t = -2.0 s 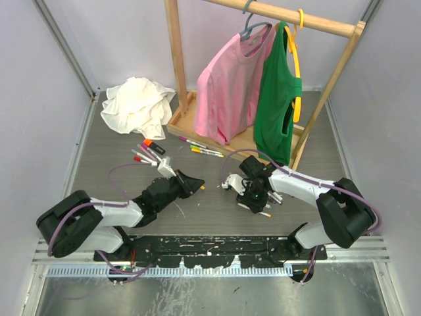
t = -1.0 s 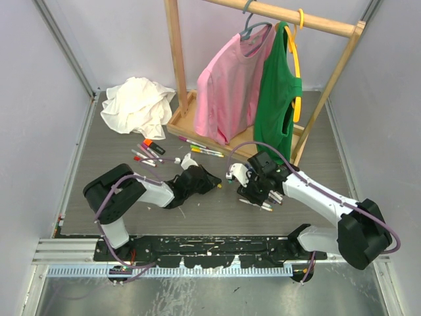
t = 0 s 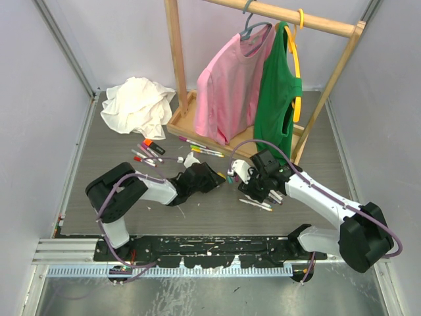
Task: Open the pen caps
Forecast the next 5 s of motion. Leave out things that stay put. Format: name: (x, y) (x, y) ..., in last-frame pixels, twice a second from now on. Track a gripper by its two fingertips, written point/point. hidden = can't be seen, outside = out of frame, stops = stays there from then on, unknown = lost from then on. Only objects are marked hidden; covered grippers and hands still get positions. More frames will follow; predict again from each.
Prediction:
yellow pen cap: (195, 150) (195, 150) (195, 150) (195, 150) (195, 150) (195, 152) (195, 152) (190, 156) (192, 160) (197, 164) (201, 164)
white pen with yellow end: (209, 153) (209, 153) (209, 153) (209, 153) (209, 153) (208, 156) (206, 158) (202, 161) (207, 166) (213, 171) (216, 172)
pink shirt: (233, 87) (233, 87) (233, 87) (230, 83) (228, 79) (228, 79) (228, 79) (228, 80) (229, 82) (230, 85) (230, 86)
robot's left gripper: (220, 182)/(224, 179) (207, 181)/(215, 179) (174, 173)/(195, 176) (162, 179)/(184, 181) (161, 180)/(184, 183) (161, 180)/(184, 183) (161, 180)/(183, 183) (164, 179)/(186, 182) (169, 177)/(179, 184) (183, 172)/(195, 175) (199, 164)/(207, 161)
robot's right gripper: (252, 198)/(256, 188) (251, 196)/(255, 185) (232, 176)/(236, 165) (212, 159)/(215, 152) (211, 157)/(214, 153) (213, 159)/(216, 154) (212, 162)/(213, 159) (208, 164)/(208, 164) (204, 166)/(204, 165) (220, 177)/(220, 177) (222, 175)/(223, 174)

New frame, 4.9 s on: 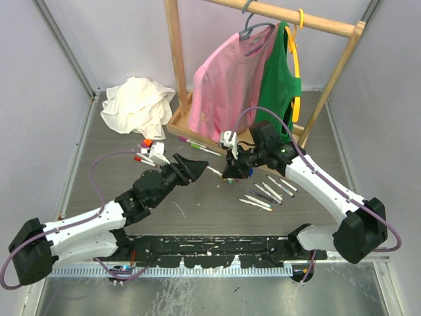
yellow pen cap: (201, 164) (201, 161) (203, 161) (197, 155) (160, 139) (162, 159) (169, 171) (173, 175) (185, 183) (201, 185) (212, 184)
white pen with yellow end: (216, 172) (216, 171) (217, 171) (213, 165) (223, 176) (241, 203) (247, 210) stops
robot's left gripper: (198, 165)/(207, 162) (206, 161)/(206, 161) (209, 162)/(209, 162) (206, 157)/(207, 157) (157, 120)/(158, 120) (171, 166)/(172, 166) (175, 171)/(175, 170) (176, 173)/(177, 173) (189, 181)/(189, 181) (204, 185)/(205, 184) (213, 182)/(214, 181)
robot's right gripper: (222, 175)/(223, 175) (222, 175)/(223, 174) (219, 181)/(221, 171) (217, 177)/(218, 175) (223, 181)/(223, 179) (253, 214)/(253, 212) (254, 215)/(254, 213) (254, 216)/(255, 210) (254, 213)/(255, 210) (255, 213)/(256, 208) (254, 211)/(256, 205)

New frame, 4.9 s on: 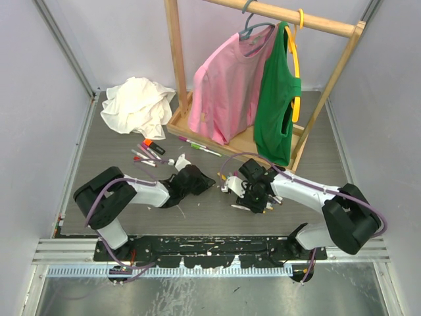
yellow pen cap: (211, 184) (214, 181) (214, 175) stops
green pen cap: (195, 146) (195, 146) (195, 146) (195, 146) (195, 146) (193, 149) (190, 152) (187, 155) (190, 160) (194, 167) (199, 174)
white pen with green end: (207, 150) (207, 150) (207, 150) (207, 150) (207, 150) (205, 153) (202, 157) (199, 161) (203, 167) (209, 174) (215, 181)
robot's left gripper: (212, 183)/(213, 182) (214, 182)/(218, 179) (208, 185)/(214, 181) (175, 176)/(195, 178) (158, 180)/(179, 182) (157, 180)/(179, 182) (157, 180)/(179, 182) (157, 180)/(178, 182) (165, 181)/(184, 185) (174, 175)/(183, 183) (196, 168)/(203, 173)
robot's right gripper: (254, 212)/(256, 205) (253, 210)/(255, 203) (250, 204)/(253, 196) (223, 175)/(227, 162) (209, 160)/(214, 152) (212, 157)/(217, 151) (209, 159)/(210, 158) (203, 165)/(205, 162) (203, 164)/(203, 164) (212, 177)/(212, 177) (220, 183)/(220, 182)

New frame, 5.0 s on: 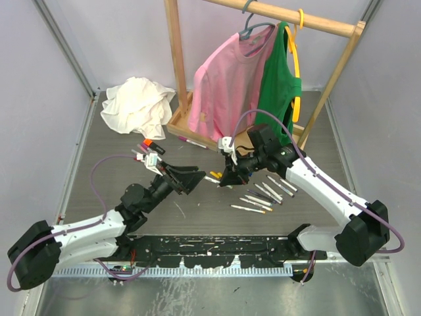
green pen cap: (199, 174) (202, 174) (203, 172) (204, 174) (199, 169) (169, 141) (165, 163) (164, 174) (166, 178) (177, 184) (188, 188)
white pen with green end: (215, 181) (216, 180) (216, 179) (217, 181) (217, 183) (217, 185) (228, 208) (233, 217) stops
robot's left gripper: (198, 167)/(204, 171) (203, 166)/(206, 168) (203, 167)/(204, 167) (206, 170)/(207, 170) (204, 168)/(205, 169) (158, 126)/(158, 126) (162, 162)/(163, 162) (163, 168)/(164, 168) (166, 173)/(166, 173) (171, 179)/(171, 179) (187, 183)/(188, 183)
robot's right gripper: (220, 183)/(220, 182) (220, 181)/(220, 181) (220, 181)/(221, 180) (216, 187)/(217, 177) (213, 185)/(214, 184) (216, 187)/(216, 185) (232, 210)/(232, 209) (235, 218)/(235, 216) (235, 217)/(236, 214) (235, 217)/(236, 212) (235, 217)/(236, 210)

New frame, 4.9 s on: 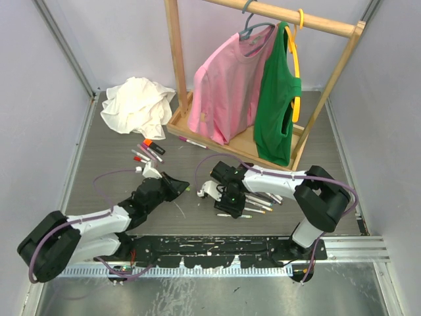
green pen cap: (186, 188) (199, 185) (208, 184) (209, 182) (212, 182) (216, 181) stops
robot's left gripper: (186, 184)/(187, 183) (200, 182)/(201, 181) (208, 183)/(211, 180) (206, 183)/(211, 179) (194, 177)/(202, 174) (159, 176)/(179, 176) (150, 181)/(170, 181) stops
robot's right gripper: (235, 217)/(236, 211) (234, 213)/(235, 205) (234, 208)/(236, 200) (233, 208)/(235, 200) (233, 199)/(236, 191) (203, 162)/(208, 148) (190, 154)/(195, 146) (196, 152)/(203, 144) (196, 151)/(202, 145) (194, 156)/(197, 152) (205, 147)/(205, 147)

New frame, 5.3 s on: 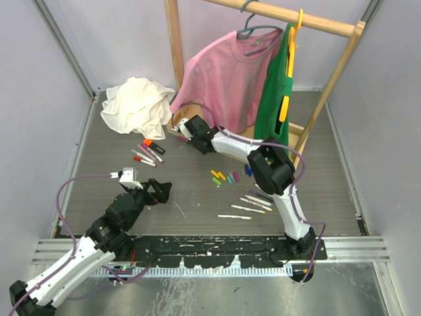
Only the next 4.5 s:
white pen with magenta cap: (193, 142) hidden hidden (191, 146) (191, 146) (189, 144) (185, 143) stops
robot's right gripper: (205, 146)/(206, 146) (207, 145)/(207, 145) (207, 146)/(207, 146) (208, 148)/(208, 148) (211, 148)/(211, 148) (209, 149)/(209, 148) (194, 154)/(195, 154) (184, 144)/(189, 136) (183, 147)/(189, 140) (187, 147)/(189, 145)

